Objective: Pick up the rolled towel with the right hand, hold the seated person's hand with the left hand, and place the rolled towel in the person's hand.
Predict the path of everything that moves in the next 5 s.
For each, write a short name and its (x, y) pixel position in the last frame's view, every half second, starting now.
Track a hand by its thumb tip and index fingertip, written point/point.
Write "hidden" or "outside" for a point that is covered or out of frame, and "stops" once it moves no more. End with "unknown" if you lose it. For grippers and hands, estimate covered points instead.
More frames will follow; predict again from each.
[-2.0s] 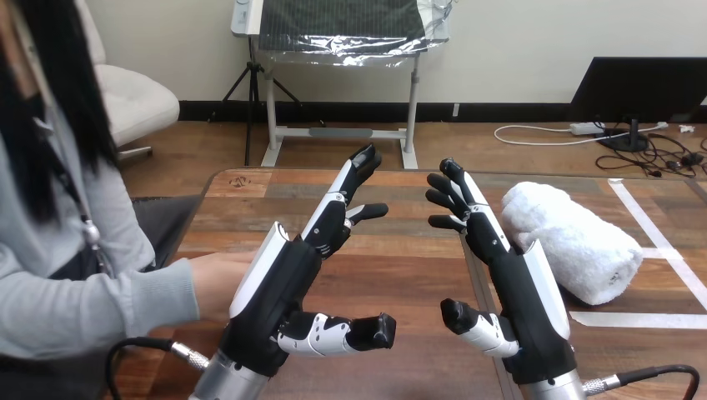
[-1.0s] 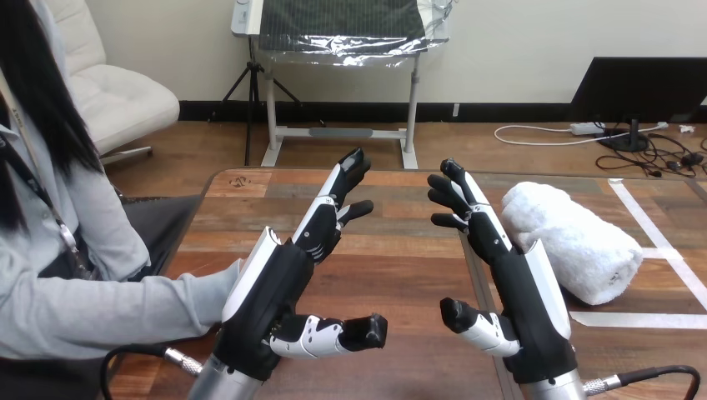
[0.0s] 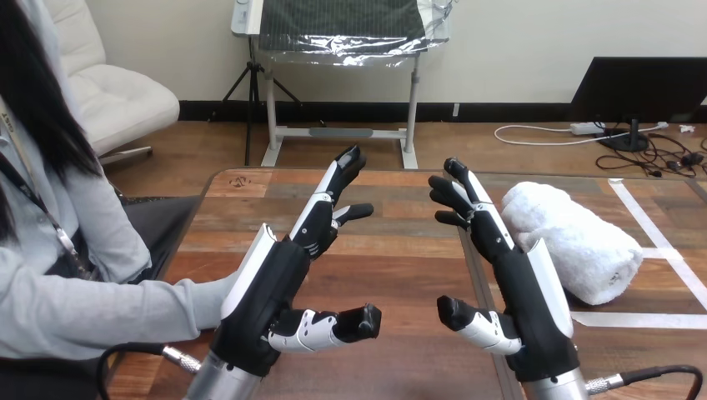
left robot hand: (374, 319)/(356, 148) (376, 317)/(355, 144) (377, 314)/(353, 139) (378, 312)/(352, 135) (371, 308)/(348, 133) (371, 310)/(350, 133) (372, 314)/(352, 131) (374, 318)/(355, 130) (376, 326)/(356, 130) (380, 332)/(358, 128) (385, 342)/(361, 128)
right robot hand: (443, 305)/(450, 162) (457, 274)/(477, 141) (470, 242)/(504, 120) (484, 211)/(531, 98) (504, 162)/(569, 52) (518, 139)/(587, 35) (535, 130)/(605, 40) (541, 139)/(609, 69) (545, 155)/(612, 103) (549, 179)/(617, 135) (546, 208)/(610, 166)

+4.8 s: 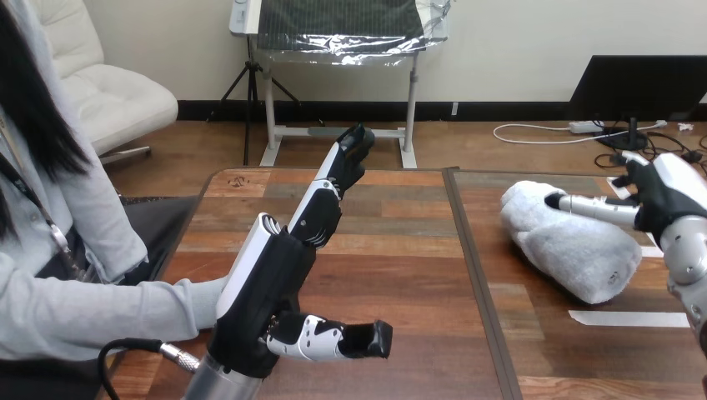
rolled white towel: (571, 242) (571, 242) (572, 241) (572, 240) (568, 242) (564, 247) (555, 252) (545, 254) (532, 255) (519, 255) (499, 254)
left robot hand: (386, 338)/(360, 127) (384, 347)/(361, 128) (382, 364)/(359, 128) (379, 377)/(357, 128) (376, 382)/(354, 130) (377, 386)/(357, 131) (377, 386)/(356, 130) (374, 387)/(358, 131) (375, 384)/(355, 133) (377, 381)/(354, 135) (384, 381)/(358, 140)
right robot hand: (548, 200)/(614, 158) (544, 220)/(604, 177) (536, 240)/(596, 195) (528, 257)/(589, 211) (526, 262)/(584, 216) (529, 270)/(579, 225) (537, 281)/(572, 230) (537, 285)/(564, 232) (525, 285)/(555, 234) (511, 285)/(544, 235) (490, 283)/(525, 235)

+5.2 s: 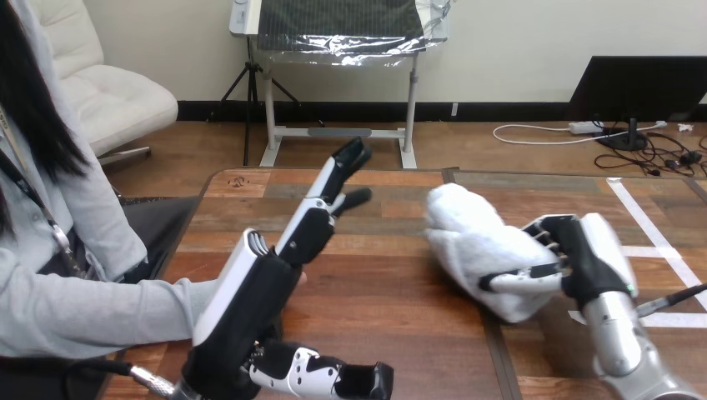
rolled white towel: (492, 254) (471, 255) (454, 257) (445, 259) (440, 260) (437, 261) (433, 262) stops
left robot hand: (387, 381)/(359, 141) (385, 365)/(350, 145) (380, 363)/(358, 187) (374, 372)/(368, 224) (364, 380)/(365, 236) (348, 386)/(353, 239) (332, 392)/(342, 241) (314, 392)/(324, 242) (294, 391)/(304, 241) (275, 390)/(285, 241) (262, 378)/(273, 233)
right robot hand: (482, 283)/(517, 235) (461, 284)/(496, 237) (445, 286)/(480, 238) (436, 287)/(471, 240) (431, 289)/(466, 241) (427, 290)/(462, 241) (424, 291)/(458, 241) stops

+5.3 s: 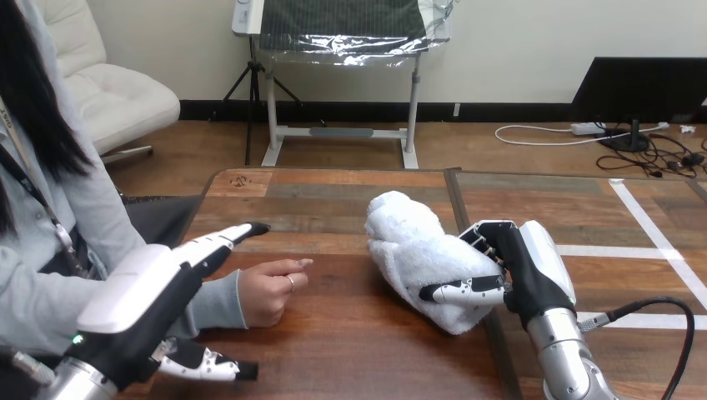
left robot hand: (254, 371)/(266, 228) (242, 359)/(253, 221) (228, 350)/(241, 220) (217, 342)/(233, 223) (212, 341)/(227, 231) (209, 347)/(220, 241) (205, 339)/(214, 249) (203, 334)/(210, 258) (202, 332)/(207, 269) (202, 331)/(206, 273) (202, 331)/(205, 275)
person's hand: (310, 262)/(303, 271) (311, 263)/(303, 272) (313, 268)/(305, 276) (317, 275)/(308, 282) (319, 279)/(309, 285) (319, 281)/(309, 286) (320, 283)/(310, 289) (323, 287)/(312, 292) (326, 291)/(314, 295) stops

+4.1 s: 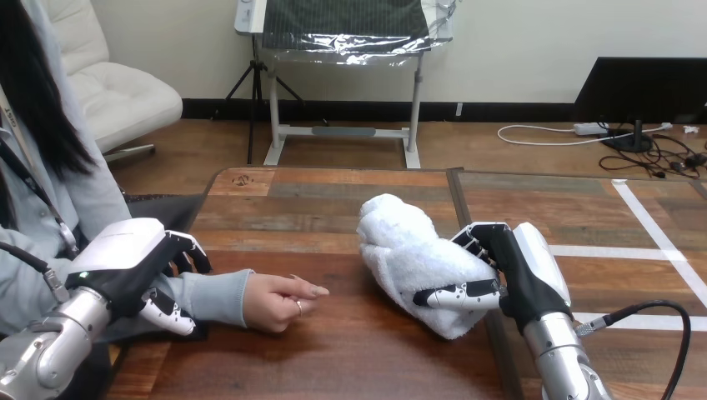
rolled white towel: (424, 266) (425, 266) (425, 265) (426, 264) (424, 261) (423, 254) (423, 239) (422, 225) (418, 217) (415, 212) (411, 206)
left robot hand: (202, 331)/(207, 271) (202, 331)/(206, 273) (202, 331)/(205, 275) (202, 330)/(204, 276) (205, 330)/(207, 276) (208, 331)/(210, 276) (210, 331)/(212, 276) (212, 331)/(214, 276) (215, 332)/(217, 276) (219, 332)/(223, 275) (224, 332)/(228, 274)
right robot hand: (415, 297)/(449, 245) (416, 297)/(449, 245) (416, 297)/(450, 245) (416, 295)/(451, 244) (415, 292)/(450, 242) (413, 286)/(449, 238) (412, 274)/(449, 225) (411, 263)/(448, 214) (407, 257)/(445, 207) (404, 253)/(444, 203) (400, 249)/(442, 199)
person's hand: (327, 292)/(315, 296) (329, 292)/(317, 297) (332, 292)/(319, 297) (333, 291)/(320, 296) (334, 290)/(321, 295) (333, 285)/(320, 292) (333, 284)/(320, 291) (333, 284)/(321, 291) (334, 284)/(324, 291) (336, 284)/(326, 292) (337, 284)/(329, 292)

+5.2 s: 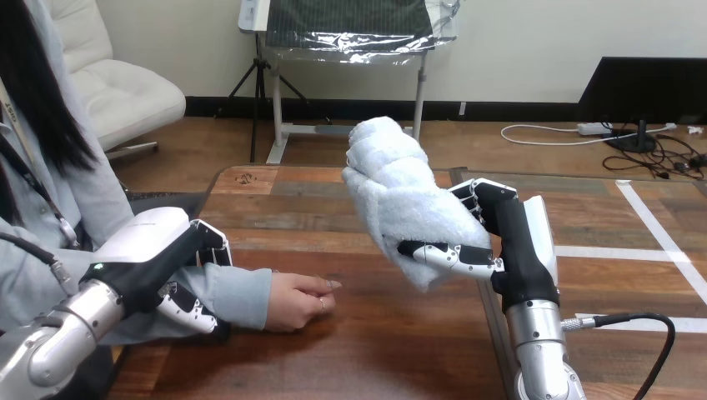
rolled white towel: (410, 204) (408, 206) (406, 209) (402, 215) (399, 220) (391, 227) (382, 233) (371, 240) (369, 249) (366, 253) (361, 260)
left robot hand: (225, 333)/(230, 274) (227, 339)/(233, 279) (228, 346)/(236, 284) (231, 353)/(240, 288) (234, 356)/(245, 290) (243, 348)/(255, 281) (253, 340)/(265, 272) (265, 334)/(277, 263) (272, 331)/(283, 261) (275, 330)/(286, 259) (278, 327)/(289, 255)
right robot hand: (399, 248)/(441, 198) (397, 250)/(438, 199) (395, 253)/(435, 201) (391, 258)/(432, 205) (389, 263)/(429, 209) (382, 272)/(419, 215) (376, 280)/(409, 221) (368, 292)/(398, 230) (366, 301)/(394, 238) (363, 309)/(392, 244) (360, 324)/(386, 254)
person's hand: (338, 284)/(330, 293) (342, 307)/(334, 314) (345, 326)/(337, 333) (348, 334)/(340, 340) (352, 338)/(346, 345) (363, 330)/(370, 348) (373, 323)/(394, 351) (381, 309)/(413, 367) (387, 302)/(421, 376) (388, 292)/(426, 374) (388, 285)/(431, 363)

